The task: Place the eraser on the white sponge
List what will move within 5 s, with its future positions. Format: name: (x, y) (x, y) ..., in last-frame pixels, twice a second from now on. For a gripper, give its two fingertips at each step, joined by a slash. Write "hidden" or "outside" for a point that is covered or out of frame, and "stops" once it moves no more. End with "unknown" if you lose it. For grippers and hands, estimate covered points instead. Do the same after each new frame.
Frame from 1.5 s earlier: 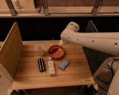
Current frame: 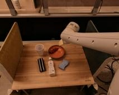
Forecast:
robot's right gripper: (60, 44)/(72, 39) (60, 44)/(72, 39) (55, 49)/(66, 42) (51, 51)/(62, 44) (51, 51)/(62, 44) (44, 54)/(55, 49) (41, 56)/(53, 51) (36, 67)/(46, 58) (35, 67)/(44, 58) (36, 66)/(46, 59) (37, 66)/(47, 60)

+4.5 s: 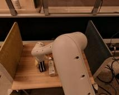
black eraser with white stripes: (41, 65) (41, 65) (41, 65) (42, 64) (44, 61) (46, 59) (56, 59) (60, 59) (63, 59) (65, 60) (63, 62)
robot's right gripper: (36, 66)/(46, 59) (37, 66)/(47, 60) (37, 67)/(45, 62) (39, 65)/(41, 64) (35, 60)/(36, 59) (42, 57)/(43, 56) (56, 57)/(57, 57) (59, 58)/(60, 58) (63, 57)/(64, 57) (67, 59)/(68, 59) (63, 60)/(65, 61)

